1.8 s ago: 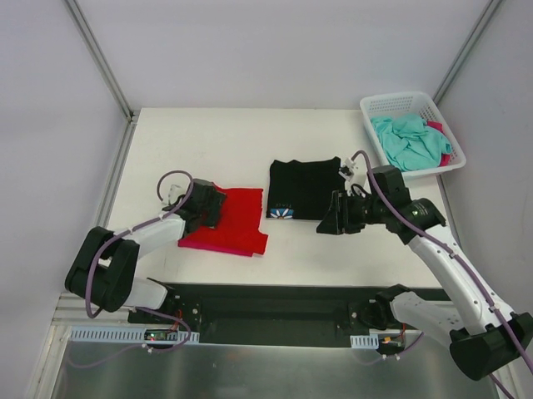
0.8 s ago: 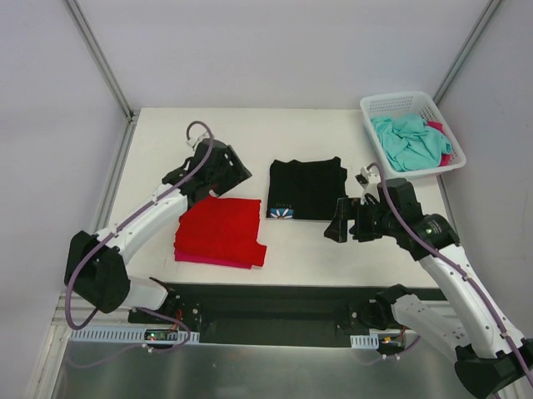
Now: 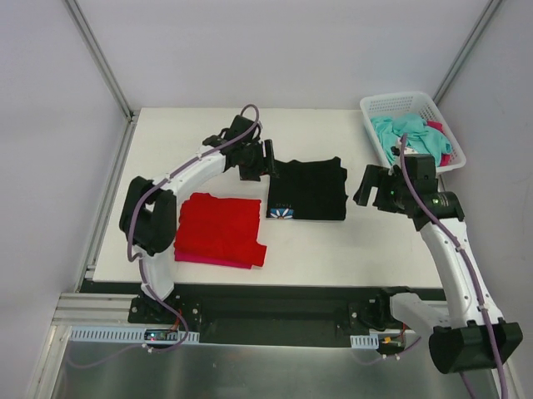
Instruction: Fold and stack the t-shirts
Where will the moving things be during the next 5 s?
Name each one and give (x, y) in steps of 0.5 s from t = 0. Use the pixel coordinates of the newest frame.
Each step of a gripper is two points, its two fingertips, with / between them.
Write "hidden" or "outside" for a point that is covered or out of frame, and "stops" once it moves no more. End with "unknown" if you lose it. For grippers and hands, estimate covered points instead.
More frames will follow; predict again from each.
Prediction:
black t-shirt with daisy print: (306, 190) (306, 190) (310, 189) (321, 188) stops
robot's left gripper: (262, 179)/(279, 175) (268, 190)/(284, 186) (273, 196)/(288, 191) (284, 193)/(295, 187) (279, 190)/(292, 185) (275, 187)/(288, 182) (277, 183)/(290, 177) stops
robot's right gripper: (355, 197)/(383, 202) (358, 185)/(382, 195) (355, 177)/(377, 188) (355, 173)/(373, 186) (357, 173)/(374, 186) (363, 183)/(380, 199) (359, 181)/(376, 196) (352, 180)/(368, 194) (344, 184)/(361, 197) (348, 191)/(367, 203) (336, 186)/(355, 196)

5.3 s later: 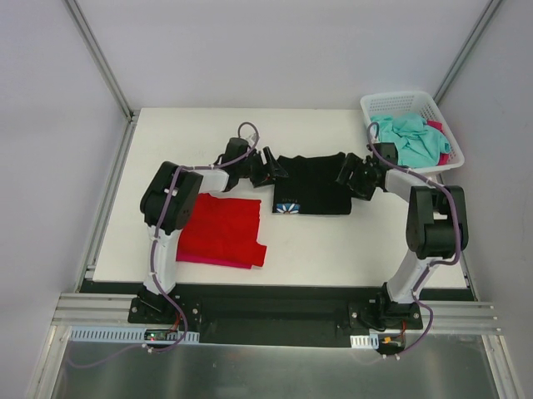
black t-shirt with daisy print: (312, 185) (309, 183) (305, 182) (302, 181) (298, 174) (293, 166) (269, 170) (245, 181) (234, 193) (223, 204) (216, 212)
robot's left gripper: (274, 180)/(286, 174) (272, 181)/(283, 173) (272, 181)/(282, 173) (274, 181)/(276, 179) (275, 172)/(276, 172) (269, 156)/(270, 156) (243, 153)/(244, 152) (216, 171)/(217, 170) (202, 180)/(203, 179) (189, 195)/(190, 194) (188, 200)/(189, 199)
robot's right gripper: (330, 183)/(348, 194) (324, 180)/(341, 191) (320, 177)/(334, 187) (323, 185)/(323, 185) (319, 184)/(320, 184) (315, 169)/(316, 170) (295, 172)/(296, 172) (269, 190)/(271, 190) (254, 201)/(255, 201) (245, 212)/(247, 212) (243, 214)/(244, 214)

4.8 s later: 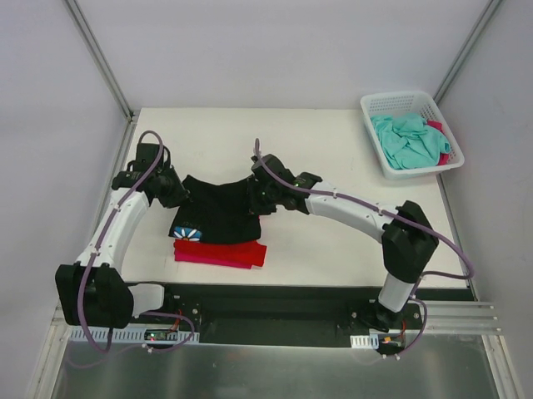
black t-shirt with daisy print: (217, 211) (216, 214) (216, 216) (216, 219) (214, 224) (214, 224) (213, 225) (213, 230) (214, 232) stops
robot's left gripper: (188, 200)/(189, 199) (188, 202)/(189, 201) (189, 203)/(191, 202) (190, 210)/(191, 209) (190, 216)/(191, 215) (189, 215)/(190, 214) (188, 212)/(189, 210) (182, 223)/(195, 212) (171, 218)/(195, 200) (175, 203)/(199, 185) (187, 229)/(209, 210)
robot's right gripper: (243, 213)/(245, 213) (241, 217)/(243, 217) (241, 218)/(243, 218) (241, 220)/(243, 220) (239, 230)/(240, 230) (239, 231)/(241, 231) (239, 231)/(241, 231) (236, 237)/(246, 236) (242, 235)/(270, 231) (251, 220)/(251, 220) (242, 211)/(242, 211)

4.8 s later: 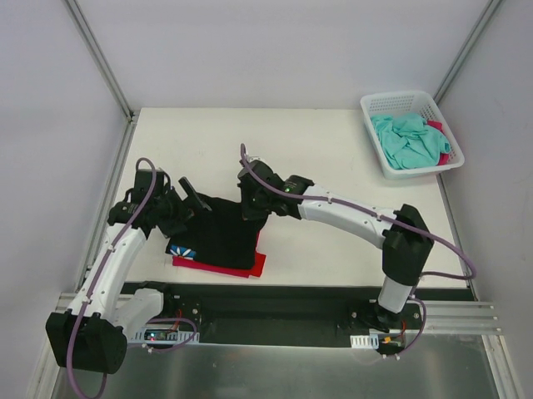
robot's left gripper: (186, 226)/(209, 207) (187, 230)/(209, 212) (185, 234)/(207, 216) (189, 233)/(214, 219) (193, 251)/(220, 242) (191, 243)/(220, 234) (182, 225)/(213, 215) (184, 213)/(214, 204) (196, 201)/(197, 201) (196, 207)/(197, 206) (193, 207)/(193, 206)
robot's right gripper: (242, 215)/(242, 215) (255, 200)/(255, 200) (266, 202)/(266, 202) (279, 176)/(279, 176) (289, 199)/(289, 199) (289, 201)/(289, 201) (279, 227)/(293, 225) (274, 234)/(274, 234) (263, 234)/(263, 234) (248, 239)/(248, 239) (238, 255)/(238, 255)

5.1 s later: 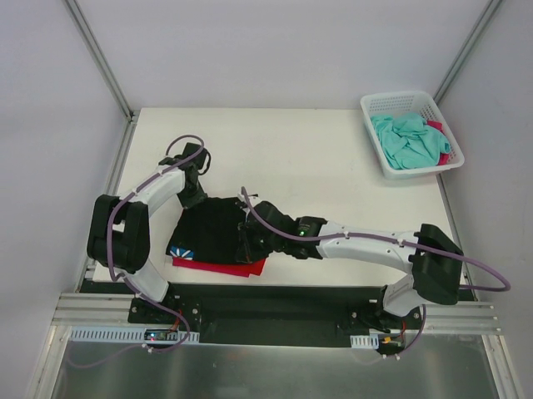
black t-shirt with daisy print: (217, 230) (217, 230) (217, 230) (216, 229) (212, 224) (204, 202) (201, 183) stops
red t-shirt: (218, 239) (218, 239) (218, 238) (218, 237) (214, 230) (206, 209) (204, 192) stops
folded magenta t-shirt: (215, 243) (215, 243) (215, 243) (214, 241) (211, 234) (203, 213) (202, 196) stops
robot's left gripper: (193, 208)/(194, 207) (188, 201)/(196, 197) (139, 176)/(166, 160) (137, 187)/(165, 171) (131, 187)/(160, 170) (128, 191)/(157, 173) (131, 202)/(161, 185) (160, 207)/(185, 192) (183, 182)/(192, 176) (186, 190)/(188, 188) (173, 199)/(175, 197)
robot's right gripper: (236, 258)/(236, 258) (238, 287)/(238, 287) (227, 293)/(227, 293) (236, 276)/(236, 276) (228, 269)/(228, 269) (219, 242)/(219, 242) (215, 221)/(227, 218) (276, 174)/(279, 174) (308, 202)/(308, 202) (317, 204)/(317, 204) (318, 210)/(318, 210)

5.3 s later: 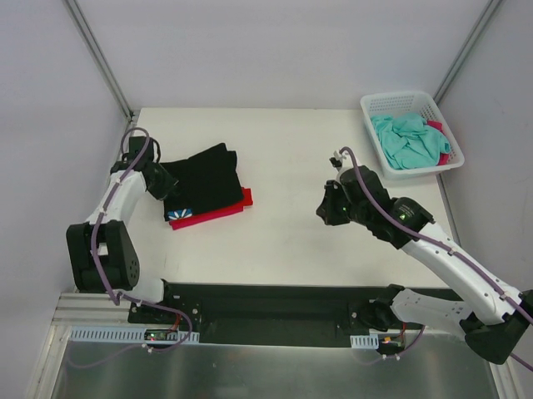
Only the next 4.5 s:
black t-shirt with daisy print: (202, 183) (202, 183) (202, 183) (201, 181) (191, 165) (180, 144) (177, 139) stops
red t-shirt: (205, 192) (205, 192) (205, 192) (203, 190) (193, 173) (182, 150) (179, 146) stops
folded magenta t-shirt: (202, 196) (202, 196) (202, 196) (200, 194) (191, 177) (179, 154) (177, 149) stops
robot's left gripper: (177, 192)/(178, 192) (202, 203)/(203, 203) (215, 212)/(216, 211) (214, 217)/(215, 217) (199, 201)/(199, 200) (184, 177)/(185, 177) (178, 161)/(178, 161) (237, 139)/(238, 139) (220, 144)/(221, 144) (205, 142)/(206, 142)
robot's right gripper: (318, 211)/(318, 211) (318, 215)/(318, 215) (321, 217)/(321, 217) (323, 217)/(323, 217) (324, 217)/(324, 217) (339, 222)/(339, 222) (341, 223)/(341, 223) (344, 225)/(344, 225) (351, 228)/(351, 228) (354, 230)/(354, 230)

